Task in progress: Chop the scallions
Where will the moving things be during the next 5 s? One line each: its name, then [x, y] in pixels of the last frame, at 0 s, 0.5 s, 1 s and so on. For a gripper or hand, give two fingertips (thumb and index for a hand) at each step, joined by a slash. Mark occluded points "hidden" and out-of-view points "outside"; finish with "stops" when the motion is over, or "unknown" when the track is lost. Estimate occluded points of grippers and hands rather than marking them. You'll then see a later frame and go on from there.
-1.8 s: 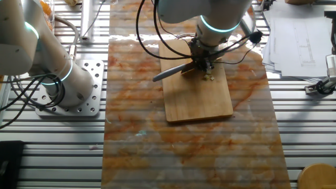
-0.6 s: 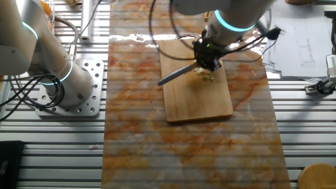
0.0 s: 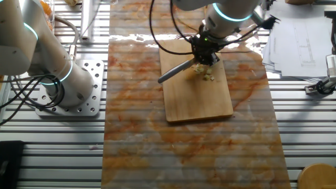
steel kitchen knife: [196, 61] [193, 60] [192, 60] [193, 62] [195, 66] [196, 65] [198, 67] [197, 69] [198, 70] [202, 70] [204, 72]
gripper: [196, 62]/[196, 62] [193, 62]/[193, 63] [192, 63]/[193, 63] [192, 64]/[193, 64] [197, 68]/[197, 68] [196, 69]/[196, 69] [198, 70]/[199, 70] [198, 71]/[198, 71] [199, 70]/[199, 71] [203, 71]/[203, 71] [205, 73]/[206, 74]

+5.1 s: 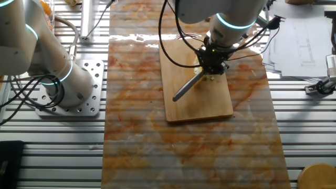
steel kitchen knife: [204, 72] [203, 72] [200, 65] [196, 62] [193, 59] [191, 56] [189, 53] [189, 50] [192, 46] [193, 41] [192, 39]
gripper: [205, 73]/[206, 73] [205, 73]/[205, 73] [200, 68]/[201, 68] [196, 64]/[197, 64] [195, 62]/[195, 63] [194, 59]/[194, 59] [193, 57]/[193, 58] [192, 54]/[192, 54] [195, 50]/[195, 50] [196, 45]/[197, 45] [195, 43]/[195, 43]

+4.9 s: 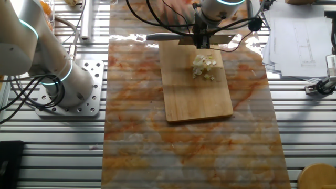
steel kitchen knife: [192, 39] [192, 38] [192, 39] [192, 39] [192, 39] [193, 40] [193, 41] [191, 44] stops
human hand: [190, 19]/[181, 28] [188, 38]/[181, 45] [194, 37]/[188, 44] [201, 35]/[196, 42] [199, 27]/[193, 33] [193, 13]/[185, 19] [188, 2]/[178, 7] outside outside [199, 38]/[195, 46] [209, 42]/[203, 52]
gripper: [195, 43]/[195, 44] [195, 43]/[195, 43] [195, 43]/[195, 43] [194, 43]/[194, 43] [194, 42]/[194, 43] [194, 43]/[194, 43] [192, 43]/[192, 43] [189, 44]/[189, 44] [186, 46]/[186, 46] stops

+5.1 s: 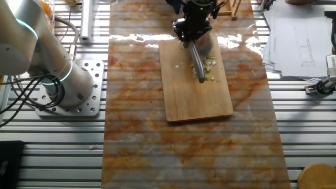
steel kitchen knife: [191, 46] [190, 44] [190, 42] [192, 38] [198, 30] [206, 18] [211, 9] [212, 8] [212, 8] hidden hidden
wooden rack with pegs: [220, 6] [220, 6] [220, 6] [220, 6] [220, 6] [220, 6] [220, 6] [220, 6] [220, 6] [219, 8] [216, 12]
human hand: [211, 43]/[205, 53] outside outside [181, 8]/[173, 18] [181, 30]/[174, 42] outside outside outside outside outside outside
gripper: [185, 46]/[186, 46] [186, 45]/[186, 45] [188, 43]/[188, 43] [192, 40]/[192, 40] [201, 31]/[201, 32] [209, 22]/[209, 22] [214, 16]/[214, 16] [215, 16]/[215, 16] [214, 5]/[214, 6] outside outside

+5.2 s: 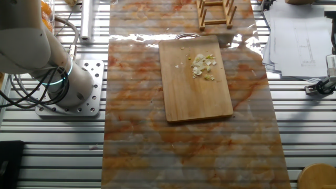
steel kitchen knife: hidden [216, 0] [215, 1] [216, 5] [216, 8] [216, 8] [217, 10] [217, 9] [216, 10] [216, 12] [215, 14]
gripper: outside [217, 5]/[217, 6] [218, 8]/[218, 8] [217, 15]/[217, 15] [217, 16]/[217, 17] [217, 15]/[217, 16] [217, 17]/[218, 17] [217, 17]/[217, 17] [217, 18]/[217, 18] [216, 19]/[216, 19] [216, 13]/[217, 17]

